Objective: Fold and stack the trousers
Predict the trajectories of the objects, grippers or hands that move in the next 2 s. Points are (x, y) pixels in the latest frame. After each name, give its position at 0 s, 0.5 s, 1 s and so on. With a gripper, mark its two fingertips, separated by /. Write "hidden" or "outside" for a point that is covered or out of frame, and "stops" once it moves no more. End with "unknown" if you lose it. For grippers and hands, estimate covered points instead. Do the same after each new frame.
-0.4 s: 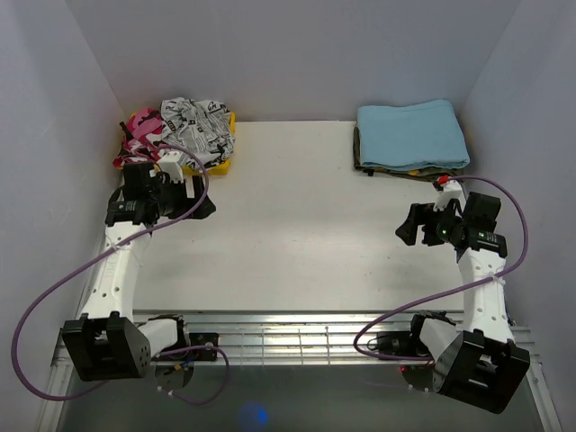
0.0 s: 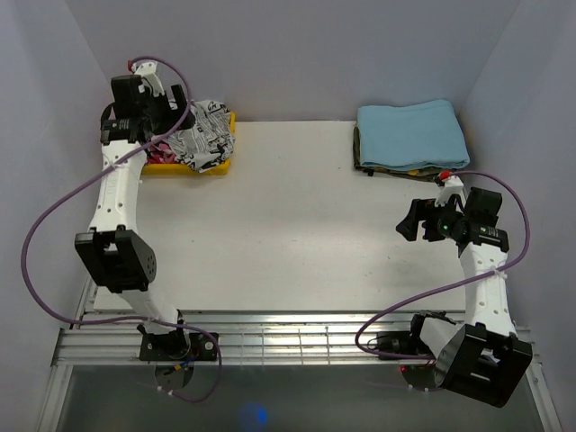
black-and-white newspaper-print trousers: (199, 133) (199, 133) (199, 133) (202, 131) (204, 108)
robot's left gripper: (166, 123)/(194, 118) (176, 138)/(200, 130) (178, 124)/(201, 117) (196, 111)/(196, 111) (185, 30)/(185, 30)
robot's right gripper: (397, 227)/(421, 224) (396, 228)/(420, 226) (397, 230)/(420, 231) (398, 230)/(422, 231) (401, 216)/(424, 214)

